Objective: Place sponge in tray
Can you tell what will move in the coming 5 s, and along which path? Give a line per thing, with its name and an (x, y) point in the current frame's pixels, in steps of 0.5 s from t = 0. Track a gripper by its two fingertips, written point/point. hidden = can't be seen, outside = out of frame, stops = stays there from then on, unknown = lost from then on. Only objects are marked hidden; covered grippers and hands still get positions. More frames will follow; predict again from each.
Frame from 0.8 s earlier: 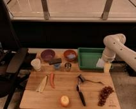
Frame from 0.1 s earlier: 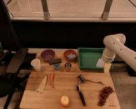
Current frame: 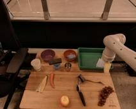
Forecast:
robot's right gripper: (105, 73)/(102, 61) (105, 73)/(102, 61) (105, 73)/(102, 61) (105, 72)/(102, 60) (96, 67)/(90, 55) (89, 66)/(82, 54) (88, 65)/(81, 53) (77, 62)/(69, 51) (76, 62)/(69, 51) (76, 61)/(68, 50) (75, 60)/(67, 50)

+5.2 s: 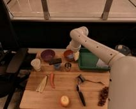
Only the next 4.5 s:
blue sponge: (71, 56) (71, 56) (71, 56) (70, 56) (69, 55) (68, 53) (70, 50) (76, 51) (82, 52) (84, 54)
robot's right gripper: (75, 60)/(68, 50) (75, 59)/(67, 50) (73, 60)/(66, 51) (72, 60)/(65, 52) (70, 58)/(67, 55) (69, 55)/(68, 55) (71, 51)/(70, 51) (79, 50)/(79, 49) (87, 57)/(85, 51) (87, 62)/(83, 51)

